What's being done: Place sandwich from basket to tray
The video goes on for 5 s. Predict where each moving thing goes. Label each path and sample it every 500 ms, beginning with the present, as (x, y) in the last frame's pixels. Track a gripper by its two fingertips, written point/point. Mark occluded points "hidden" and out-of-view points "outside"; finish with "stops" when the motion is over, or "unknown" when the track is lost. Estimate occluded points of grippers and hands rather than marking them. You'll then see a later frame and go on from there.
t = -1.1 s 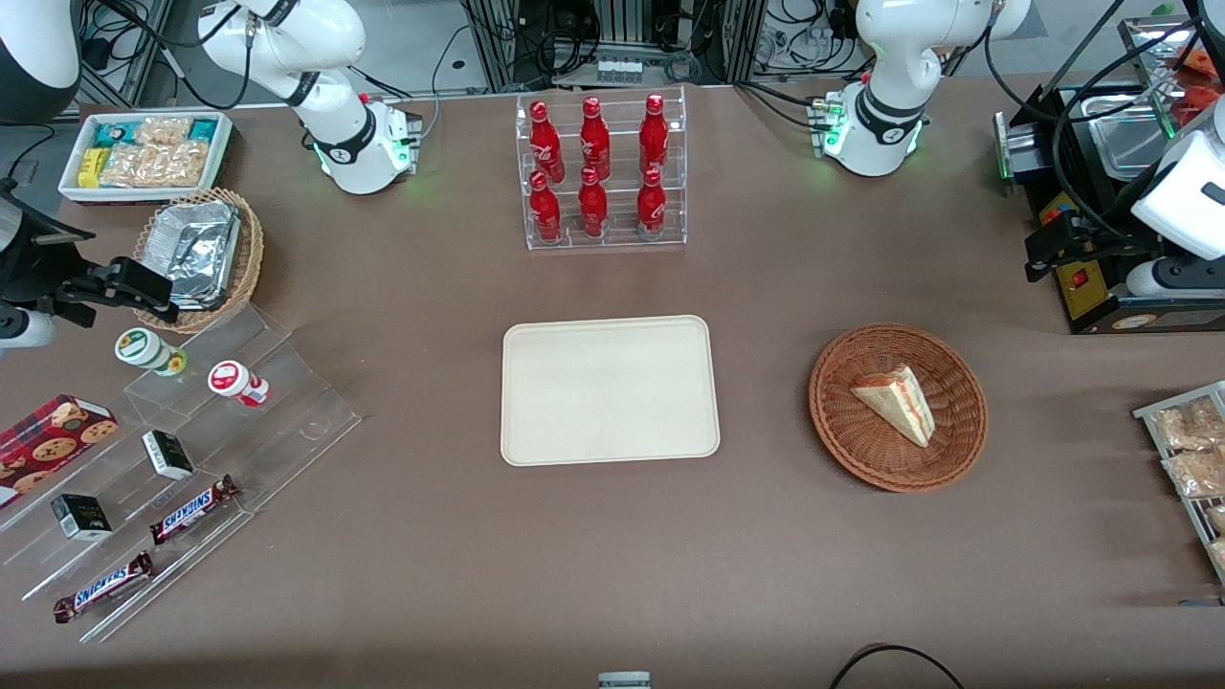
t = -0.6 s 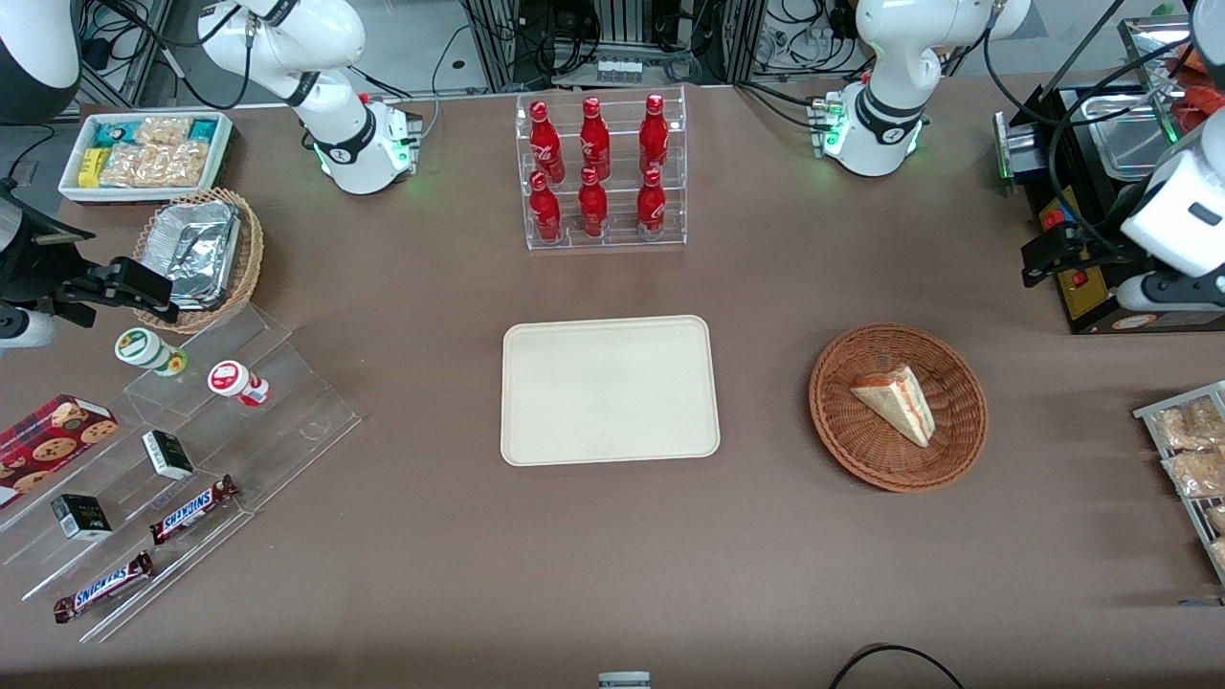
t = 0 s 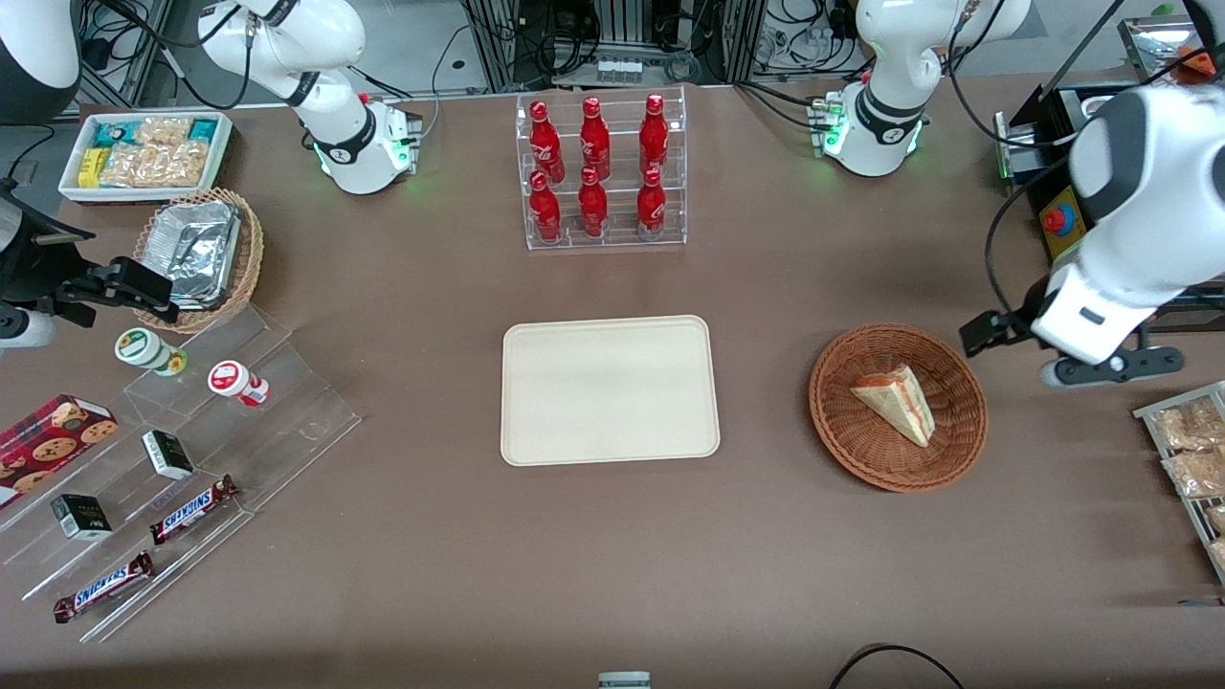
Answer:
triangular sandwich: (898, 404) (898, 404) (898, 404) (898, 404) (898, 404) (898, 404) (906, 398) (873, 388) (780, 381) (687, 375) (626, 387)
gripper: (969, 352)/(1036, 343) (931, 388)/(980, 364) (893, 387)/(937, 362) (886, 394)/(928, 367) (879, 400)/(920, 374) (879, 402)/(911, 381) (890, 392)/(903, 384) (897, 371)/(906, 367) (776, 362)/(785, 360) (669, 343)/(679, 344) (619, 362)/(628, 363)

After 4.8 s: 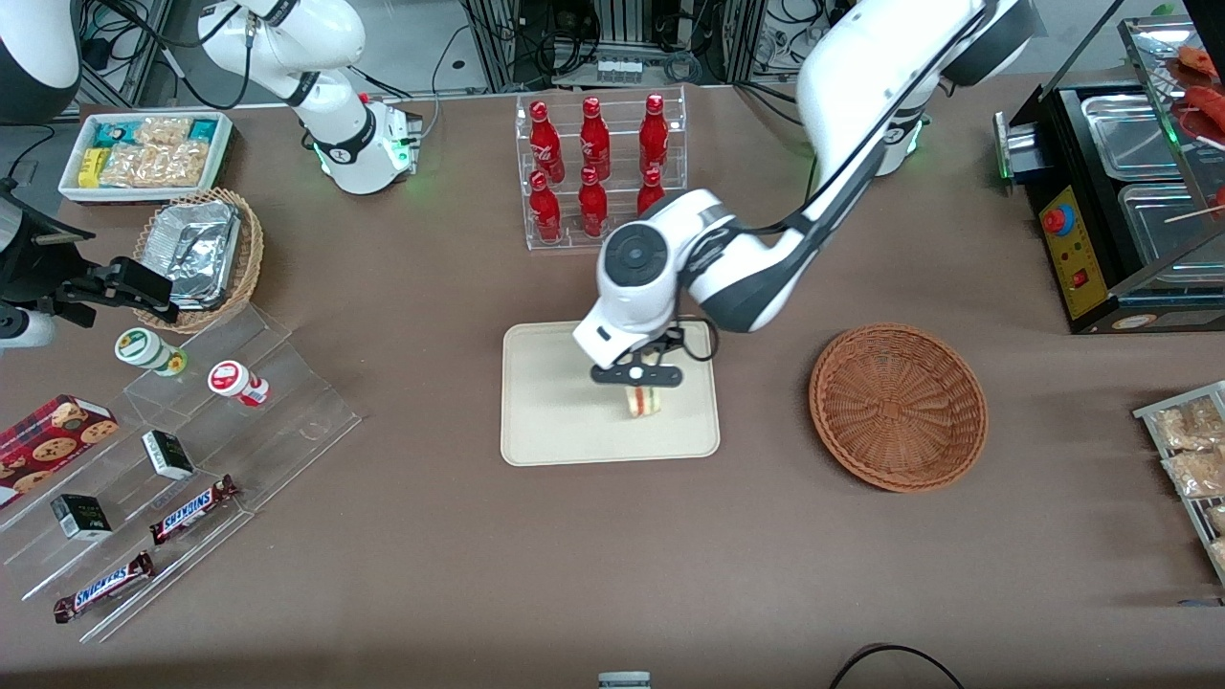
triangular sandwich: (639, 379) (612, 392) stops
gripper: (636, 354)/(645, 354) (606, 372)/(615, 373) (600, 371)/(609, 372) (589, 367)/(618, 368) (577, 381)/(631, 380) (651, 392)/(712, 378) (756, 371)/(824, 350) (811, 356)/(881, 336) (906, 318)/(982, 302) (1016, 294)/(1098, 285) (1046, 265)/(1130, 256)

